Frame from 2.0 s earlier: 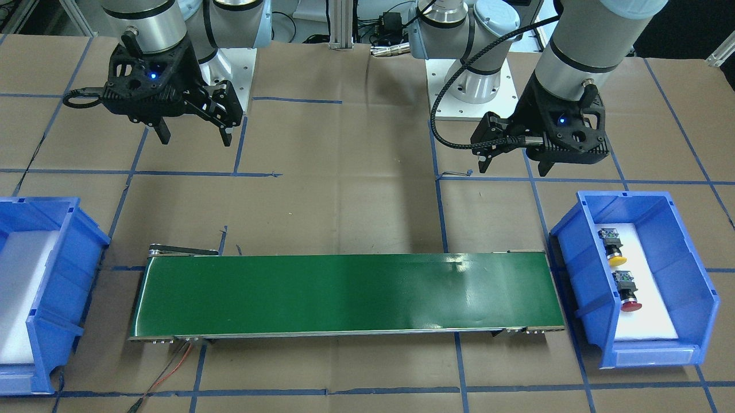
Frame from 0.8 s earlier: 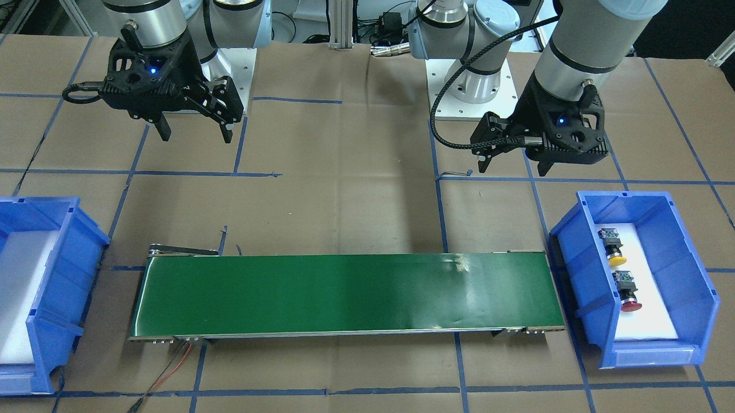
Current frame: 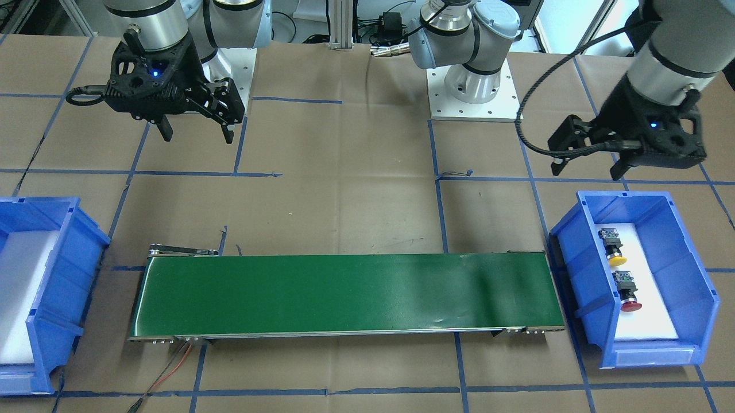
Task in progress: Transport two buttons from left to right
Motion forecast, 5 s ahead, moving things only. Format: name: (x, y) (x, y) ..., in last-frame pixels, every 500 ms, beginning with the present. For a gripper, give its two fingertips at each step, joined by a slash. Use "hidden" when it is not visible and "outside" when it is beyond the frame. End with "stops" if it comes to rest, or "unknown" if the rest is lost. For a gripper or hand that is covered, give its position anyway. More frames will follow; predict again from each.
yellow push button: (612, 247) (612, 247) (612, 247) (612, 247) (612, 247) (612, 247) (612, 247) (612, 247) (634, 243) (658, 240) (638, 239)
robot's left gripper: (612, 176)/(558, 172) (703, 169)/(656, 168) (705, 193)/(661, 192) (673, 221)/(632, 221) (645, 234)/(607, 234) (629, 238)/(592, 238) (622, 239)/(587, 239) (615, 242)/(594, 242) (622, 244)/(605, 244) (657, 234)/(639, 235) (676, 215)/(656, 215)

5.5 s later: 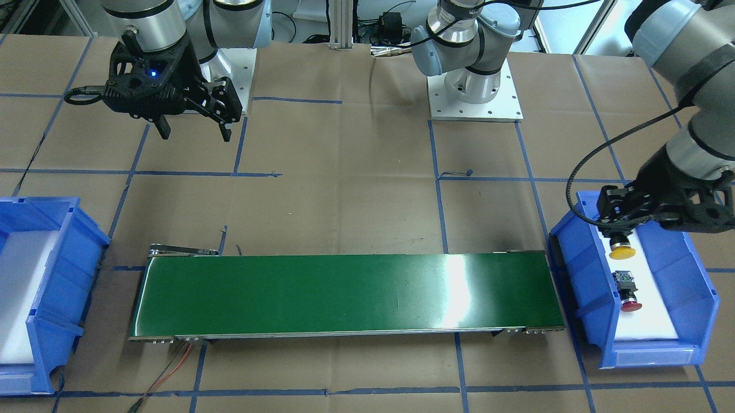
yellow push button: (619, 237) (573, 255) (528, 272) (488, 287) (478, 287) (468, 287) (456, 287) (444, 288) (432, 288) (421, 288) (410, 288)
robot's left gripper: (621, 228)/(600, 227) (545, 245)/(524, 245) (503, 267)/(484, 266) (495, 278)/(476, 278) (512, 279)/(474, 279) (540, 250)/(491, 250) (580, 231)/(528, 231) (662, 237)/(611, 234) (713, 252)/(665, 250) (701, 280)/(655, 279) (671, 297)/(628, 297)

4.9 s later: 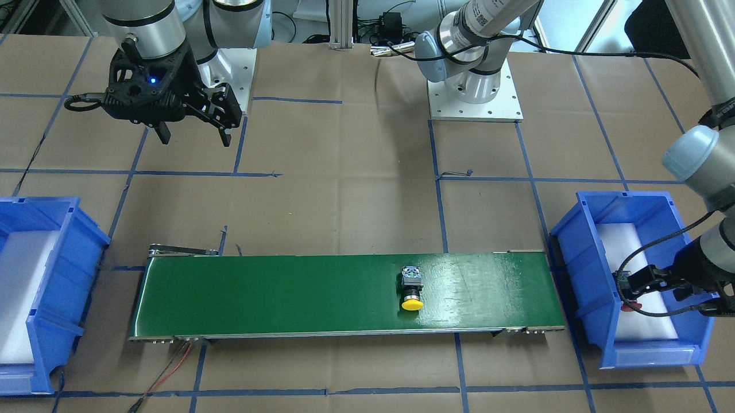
yellow push button: (411, 288) (401, 289) (390, 289) (379, 289) (368, 289) (358, 289) (347, 289) (336, 289) (325, 289) (314, 290) (303, 290)
red push button: (627, 290) (627, 290) (627, 290) (642, 285) (657, 280) (657, 275) (640, 270) (623, 265) (589, 271) (555, 277) (520, 283)
robot's left gripper: (676, 296)/(633, 295) (652, 298)/(611, 298) (647, 296)/(609, 296) (633, 297)/(616, 296) (649, 292)/(631, 292) (692, 273)/(673, 272) (693, 268)/(674, 268) (635, 267)/(616, 268) (560, 269)/(541, 271) (536, 280)/(518, 282) (526, 286)/(509, 288)
robot's right gripper: (225, 142)/(170, 139) (225, 142)/(170, 140) (225, 143)/(170, 140) (230, 163)/(176, 160) (229, 191)/(174, 188) (226, 214)/(171, 211) (229, 241)/(176, 238) (241, 269)/(191, 267) (245, 278)/(196, 276) (236, 278)/(187, 275) (233, 279)/(185, 276)

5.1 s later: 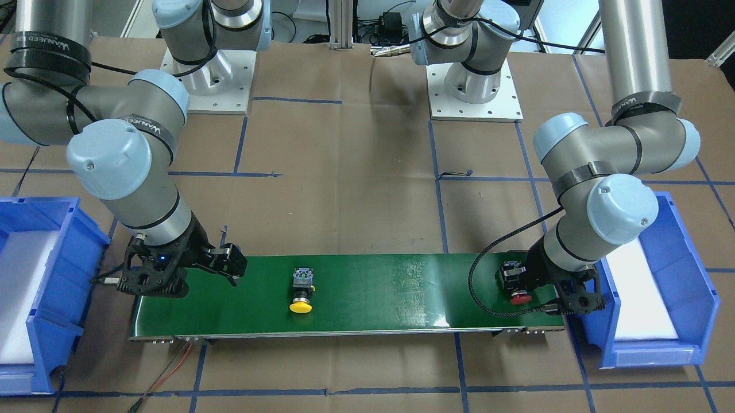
yellow push button: (302, 290) (292, 290) (280, 291) (268, 292) (255, 292) (243, 292) (195, 289) (143, 285) (113, 282) hidden hidden
red push button: (516, 283) (506, 284) (495, 285) (484, 285) (473, 285) (461, 285) (450, 285) (438, 285) (427, 286) (416, 286) (405, 286)
robot's left gripper: (526, 286)/(508, 289) (547, 281)/(505, 286) (557, 248)/(511, 253) (542, 191)/(491, 193) (532, 174)/(482, 175) (536, 170)/(485, 171) stops
robot's right gripper: (233, 279)/(185, 276) (232, 279)/(184, 276) (233, 283)/(185, 279) (244, 290)/(197, 287) (261, 289)/(216, 286) (263, 285)/(220, 282) (249, 288)/(216, 286) (203, 293)/(180, 292) (78, 267)/(48, 267) outside (9, 255)/outside

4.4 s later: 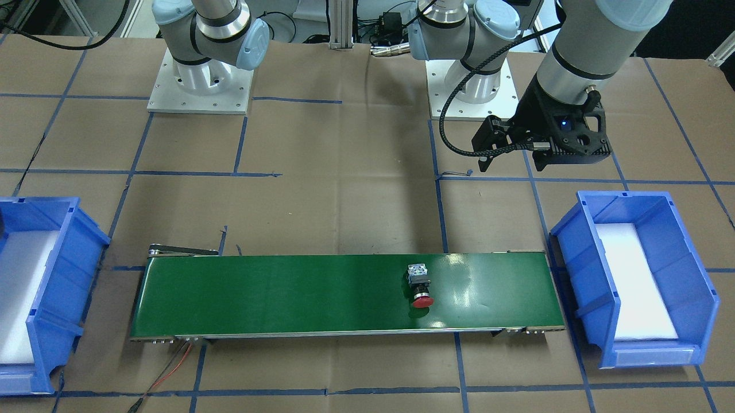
red push button: (419, 286) (408, 286) (397, 286) (386, 286) (375, 286) (363, 287) (352, 287) (339, 287) (328, 287) (316, 288) (304, 288)
robot's right gripper: outside outside (33, 258)/(10, 261) (46, 260)/(24, 262) (52, 257)/(12, 261) (28, 251)/outside outside (42, 212)/outside (122, 213)/(54, 213) (144, 221)/(79, 213) (162, 215)/(103, 207)

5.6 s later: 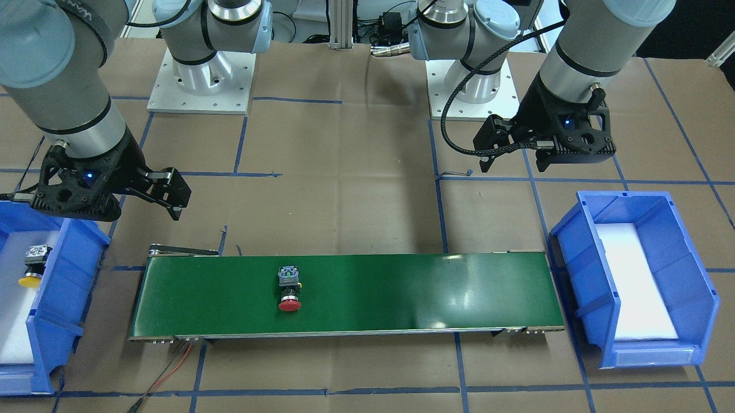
red push button: (289, 288) (278, 288) (266, 289) (254, 289) (243, 289) (231, 290) (220, 290) (208, 291) (189, 291) (100, 283) (17, 274)
robot's right gripper: (175, 213)/(117, 207) (175, 214)/(118, 208) (181, 221)/(125, 216) (199, 249)/(148, 245) (221, 267)/(175, 265) (231, 272)/(187, 271) (234, 277)/(190, 276) (225, 283)/(185, 281) (208, 286)/(186, 285) (143, 275)/(118, 275) outside

